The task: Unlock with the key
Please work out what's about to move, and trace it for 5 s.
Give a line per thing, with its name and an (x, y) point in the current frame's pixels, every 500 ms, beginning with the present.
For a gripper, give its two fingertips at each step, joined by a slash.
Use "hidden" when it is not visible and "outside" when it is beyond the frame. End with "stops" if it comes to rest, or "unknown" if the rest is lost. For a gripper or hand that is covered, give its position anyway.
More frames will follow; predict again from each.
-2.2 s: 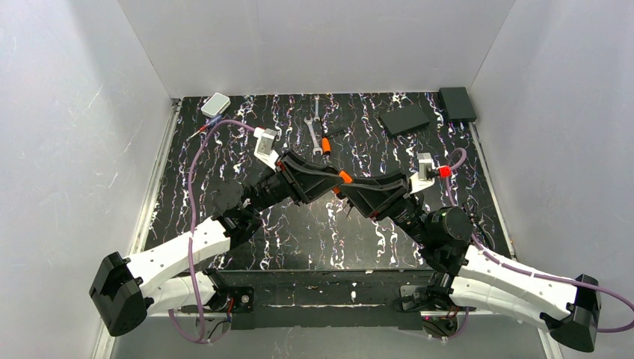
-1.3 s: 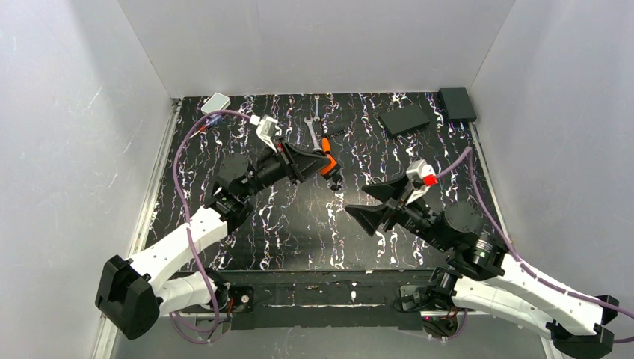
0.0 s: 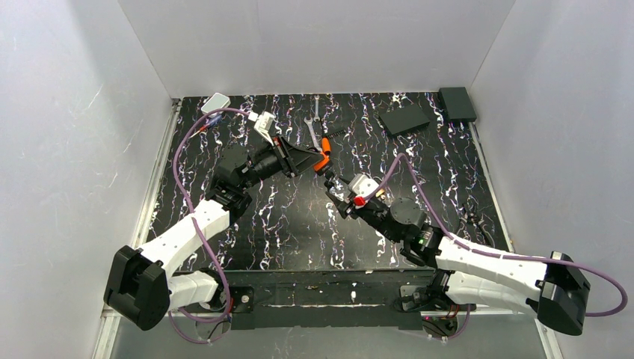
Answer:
orange padlock: (321, 163) (321, 163) (320, 162) (320, 162) (320, 162) (320, 163) (325, 167) (330, 172) (331, 176) stops
keys on a ring: (332, 179) (331, 178) (330, 177) (329, 176) (329, 176) (328, 178) (332, 183) (336, 188) (337, 192) stops
left gripper: (323, 157)/(318, 161) (323, 157)/(318, 161) (322, 156)/(317, 160) (322, 156)/(317, 160) (322, 156)/(317, 160) (323, 158)/(318, 161) (329, 162)/(323, 165) (334, 169)/(328, 170) (335, 174)/(329, 174) stops
right gripper: (326, 190)/(337, 177) (323, 185)/(333, 173) (320, 182)/(331, 172) (322, 177)/(329, 171) (321, 176)/(328, 171) (320, 178)/(327, 173) (324, 184)/(330, 178) (327, 191)/(333, 184) (327, 196)/(335, 188) (323, 195)/(339, 180) (319, 195)/(343, 173)

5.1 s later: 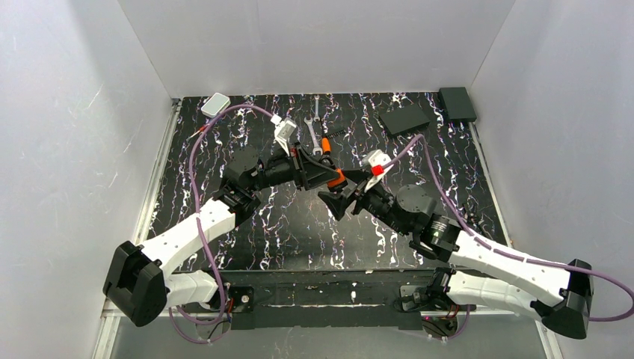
orange padlock: (335, 178) (322, 166) (320, 165) (319, 166) (320, 171) (317, 178) (318, 181) (321, 182) (333, 184) (316, 189) (306, 188)
keys on a ring: (341, 193) (332, 181) (331, 181) hidden hidden hidden hidden hidden hidden hidden hidden
left gripper: (339, 176)/(333, 178) (326, 161)/(320, 164) (324, 160)/(318, 163) (322, 159)/(316, 163) (318, 158)/(313, 163) (316, 161)/(311, 168) (316, 162)/(310, 170) (318, 169)/(312, 175) (310, 162)/(304, 167) (317, 169)/(301, 183) (322, 176)/(300, 192)
right gripper: (318, 194)/(344, 172) (313, 185)/(334, 168) (310, 178)/(330, 164) (312, 177)/(329, 165) (315, 182)/(332, 172) (312, 190)/(329, 178) (315, 194)/(330, 181) (319, 194)/(333, 182) (332, 196)/(346, 183) (315, 203)/(329, 187) (304, 202)/(318, 185)

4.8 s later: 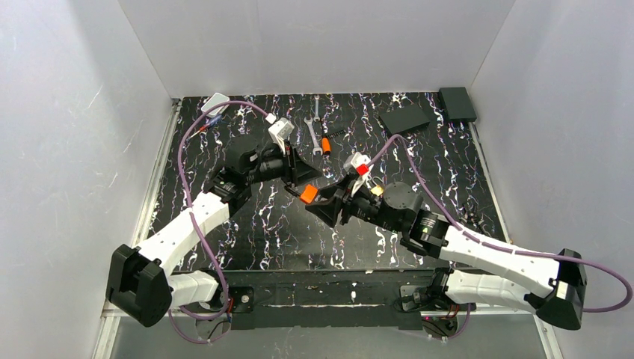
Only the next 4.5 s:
orange padlock: (306, 192) (310, 182) (322, 174) (334, 180) (333, 196) (334, 203) stops
left gripper: (321, 174)/(299, 192) (318, 173)/(300, 188) (304, 165)/(293, 181) (285, 156)/(279, 177) (282, 156)/(277, 179) (279, 155)/(276, 179) (277, 153)/(276, 179) (275, 151)/(275, 178) (273, 150)/(273, 178) (269, 149)/(271, 177)
right gripper: (305, 206)/(319, 189) (307, 195)/(323, 179) (318, 187)/(336, 174) (331, 191)/(347, 180) (333, 206)/(341, 193) (335, 213)/(340, 197) (335, 210)/(339, 190) (340, 204)/(341, 182) (360, 197)/(359, 177) (381, 199)/(382, 178)

